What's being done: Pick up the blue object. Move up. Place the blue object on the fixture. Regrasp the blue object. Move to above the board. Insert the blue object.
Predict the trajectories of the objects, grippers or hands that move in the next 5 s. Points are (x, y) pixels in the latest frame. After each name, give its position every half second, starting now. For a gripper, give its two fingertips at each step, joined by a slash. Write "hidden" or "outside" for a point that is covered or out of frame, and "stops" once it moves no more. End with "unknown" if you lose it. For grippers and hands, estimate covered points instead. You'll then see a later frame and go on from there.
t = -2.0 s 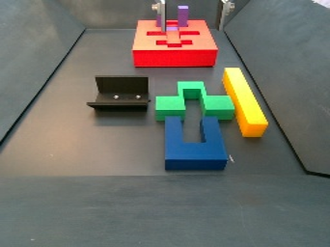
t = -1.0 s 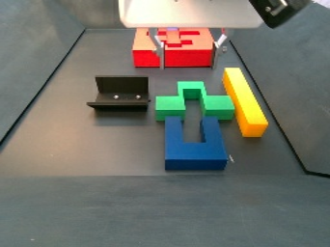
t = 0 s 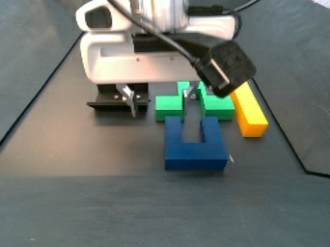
blue U-shaped block: (195, 145) (195, 145) (195, 145) (195, 145) (195, 145) (192, 147) (189, 147) (192, 149) (190, 145) (196, 132) (161, 97)
gripper: (135, 111)/(181, 111) (143, 119)/(187, 118) (145, 121)/(188, 121) (144, 126)/(186, 126) (146, 126)/(187, 127) (158, 127)/(177, 128) (155, 126)/(174, 127) (158, 128)/(177, 128) (156, 123)/(175, 123) (158, 109)/(178, 109) (131, 78)/(153, 80)

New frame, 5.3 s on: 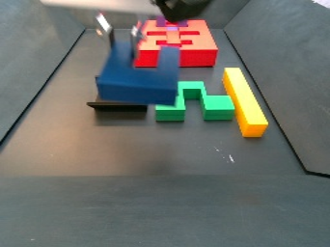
blue U-shaped block: (140, 76) (126, 56) (114, 39) (112, 28) (112, 40) (111, 53) (114, 66) (117, 72) (120, 78) (121, 80) (122, 81)
gripper: (111, 54)/(134, 56) (94, 25)/(118, 30) (84, 9)/(107, 13) outside/(103, 2) (78, 6)/(99, 8) (77, 23)/(98, 26) (88, 46)/(106, 47) (93, 57)/(111, 59) (94, 58)/(112, 59) (84, 57)/(122, 60) (86, 56)/(124, 59)

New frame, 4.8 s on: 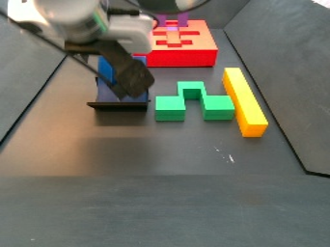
gripper: (85, 58)/(123, 60) (87, 53)/(126, 56) (80, 45)/(122, 52) (72, 44)/(115, 50) (71, 47)/(114, 48) (68, 42)/(112, 42) (72, 42)/(114, 41) (78, 60)/(117, 58) (83, 66)/(122, 63) (87, 63)/(126, 61) (90, 66)/(128, 63)

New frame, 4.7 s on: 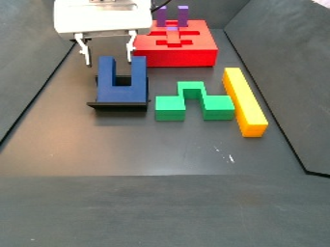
blue U-shaped block: (122, 81) (123, 81) (128, 79) (129, 77) (131, 75) (128, 44) (125, 13) hidden hidden hidden hidden
gripper: (89, 65)/(127, 62) (91, 68)/(129, 65) (99, 67)/(122, 66) (102, 64)/(119, 63) (104, 62)/(121, 61) (105, 66)/(122, 65) (94, 11)/(114, 11) outside outside outside outside

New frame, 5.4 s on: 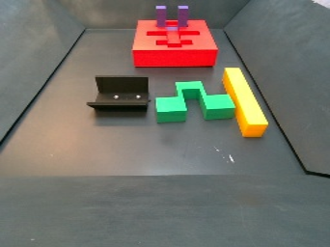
blue U-shaped block: hidden hidden hidden (164, 6) (170, 8) (168, 16) (169, 22) (175, 24) (179, 25) (177, 26) (176, 27)
gripper: outside outside outside outside outside (142, 2)/(157, 2) (148, 6)/(163, 7) (152, 10)/(166, 10) (156, 11)/(170, 11) stops

